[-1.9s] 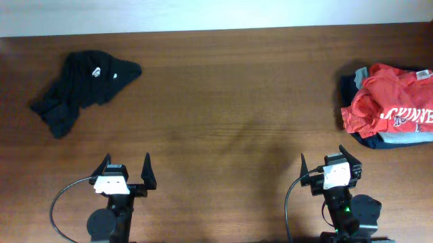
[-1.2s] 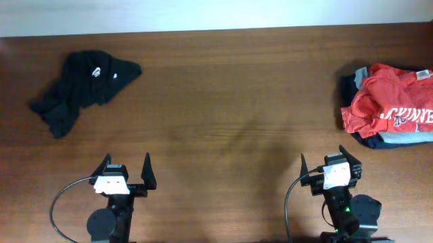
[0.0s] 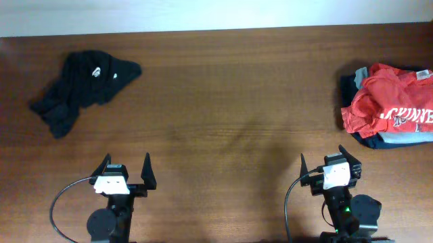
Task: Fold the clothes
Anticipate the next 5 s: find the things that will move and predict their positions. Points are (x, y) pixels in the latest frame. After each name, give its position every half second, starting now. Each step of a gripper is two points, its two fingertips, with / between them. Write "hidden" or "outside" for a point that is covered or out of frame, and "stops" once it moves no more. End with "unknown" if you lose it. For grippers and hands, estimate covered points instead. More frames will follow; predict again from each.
dark T-shirt: (83, 88) (83, 88) (83, 88) (83, 88) (83, 88) (83, 88) (83, 88) (83, 88) (83, 88) (75, 82) (87, 71)
robot's left gripper: (110, 155)/(146, 154) (102, 153)/(140, 150) (102, 126)/(141, 127) (133, 87)/(164, 91) (128, 95)/(158, 93) (52, 92)/(82, 77) (51, 108)/(78, 91) (50, 115)/(74, 100) (66, 113)/(66, 113) (36, 67)/(36, 67) outside
robot's right gripper: (302, 155)/(338, 146) (291, 154)/(327, 137) (288, 146)/(321, 123) (287, 97)/(312, 82) (281, 93)/(302, 82) (269, 98)/(293, 86) (262, 103)/(288, 90) (261, 104)/(286, 94) (260, 105)/(285, 95) (259, 102)/(284, 92) (254, 94)/(276, 82)

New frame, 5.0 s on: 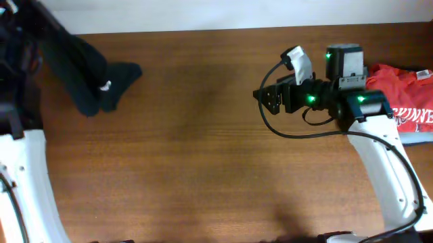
dark T-shirt: (87, 71) (143, 71) (132, 66) (127, 66) (146, 64) (151, 74) (166, 85) (172, 96) (186, 111) (203, 127) (214, 119)
robot's left gripper: outside outside outside outside outside outside (68, 3)/(68, 3) (60, 25)/(60, 25) (63, 80)/(63, 80) (77, 96)/(77, 96) (111, 92)/(111, 92)
robot's right gripper: (254, 94)/(276, 82) (259, 95)/(282, 81) (231, 107)/(250, 89) (192, 126)/(205, 106) (177, 127)/(187, 110) (218, 100)/(218, 100) (248, 100)/(248, 100) (270, 101)/(270, 101) (290, 110)/(290, 110) (301, 111)/(301, 111) (290, 86)/(290, 86)

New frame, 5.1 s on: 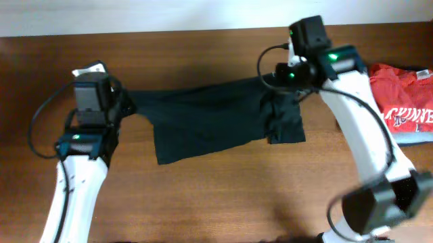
dark T-shirt: (216, 116) (219, 115) (220, 112) (221, 111) (221, 111) (221, 111) (221, 111) (221, 111) (220, 108) (220, 99) (218, 95)
robot's left gripper: (116, 93)/(116, 93) (130, 103)/(130, 103) (130, 102)/(130, 102) (130, 101)/(130, 101) (130, 100)/(130, 100) (130, 101)/(130, 101) (130, 101)/(130, 101) (130, 101)/(130, 101) (128, 95)/(128, 95) (105, 62)/(105, 62) (67, 64)/(67, 64)
robot's right gripper: (283, 82)/(283, 82) (265, 70)/(266, 70) (260, 54)/(287, 54) (247, 84)/(266, 84) (237, 92)/(252, 95) (241, 94)/(254, 99) (246, 94)/(257, 99) (249, 91)/(250, 91) (258, 91)/(258, 91) (307, 45)/(307, 45) (348, 68)/(348, 68)

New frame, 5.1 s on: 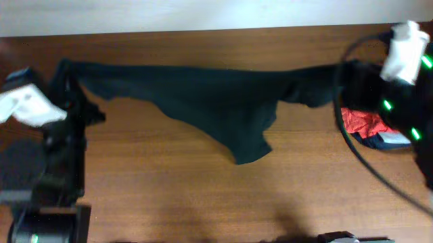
dark T-shirt: (216, 98) (218, 131) (218, 132) (213, 123) (211, 117) (208, 110) (203, 105) (208, 107) (221, 89) (220, 123) (221, 151)
robot's left gripper: (61, 68)/(61, 68) (57, 93)/(57, 93) (96, 76)/(96, 76) (128, 72)/(128, 72) (136, 67)/(136, 67) (132, 48)/(132, 48) (125, 31)/(125, 31) (139, 44)/(139, 44) (101, 26)/(101, 26) (58, 63)/(58, 63) (63, 101)/(63, 101)
robot's right gripper: (355, 73)/(355, 73) (393, 106)/(393, 107) (335, 64)/(335, 64) (289, 58)/(289, 59) (281, 46)/(281, 46) (280, 55)/(281, 55) (278, 55)/(278, 55) (284, 59)/(284, 59) (328, 46)/(329, 46) (376, 94)/(377, 94) (392, 123)/(393, 123)

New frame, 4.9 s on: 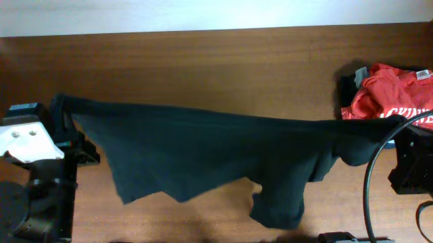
dark T-shirt: (220, 152) (226, 141) (221, 128) (218, 117) (216, 112) (207, 103) (206, 102) (206, 102) (202, 95) (218, 101) (193, 159)
robot's left gripper: (62, 98)/(62, 98) (80, 98)/(80, 98) (101, 88)/(101, 88) (111, 73)/(111, 73) (120, 64)/(120, 64) (103, 63)/(103, 63) (107, 63)/(107, 63) (117, 65)/(117, 65) (96, 48)/(96, 48) (72, 70)/(72, 70) (36, 112)/(36, 112)
robot's right gripper: (392, 123)/(393, 123) (364, 101)/(365, 101) (339, 83)/(340, 83) (313, 58)/(313, 58) (300, 46)/(300, 46) (284, 34)/(284, 34) (281, 35)/(281, 35) (280, 40)/(280, 40) (307, 45)/(308, 45) (354, 82)/(355, 82) (399, 140)/(403, 140)

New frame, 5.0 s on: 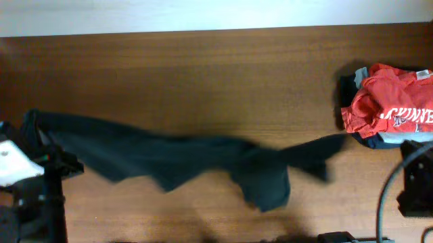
dark T-shirt: (193, 159) (124, 190) (127, 177) (133, 157) (138, 147) (140, 143) (141, 141) (141, 141) (141, 140) (141, 140) (146, 138)
robot's left gripper: (36, 112)/(36, 112) (68, 112)/(68, 112) (99, 99)/(99, 99) (79, 64)/(79, 64) (74, 44)/(74, 44) (82, 23)/(82, 23) (82, 24)/(82, 24) (84, 27)/(84, 27) (85, 29)/(85, 29) stops
robot's right gripper: (399, 140)/(403, 140) (381, 118)/(381, 118) (342, 105)/(342, 105) (255, 123)/(266, 120) (203, 148)/(212, 143) (183, 166)/(192, 157) (180, 161)/(190, 154) (181, 161)/(191, 155) (178, 162)/(187, 157) (179, 163)/(184, 161) (189, 155)/(189, 155)

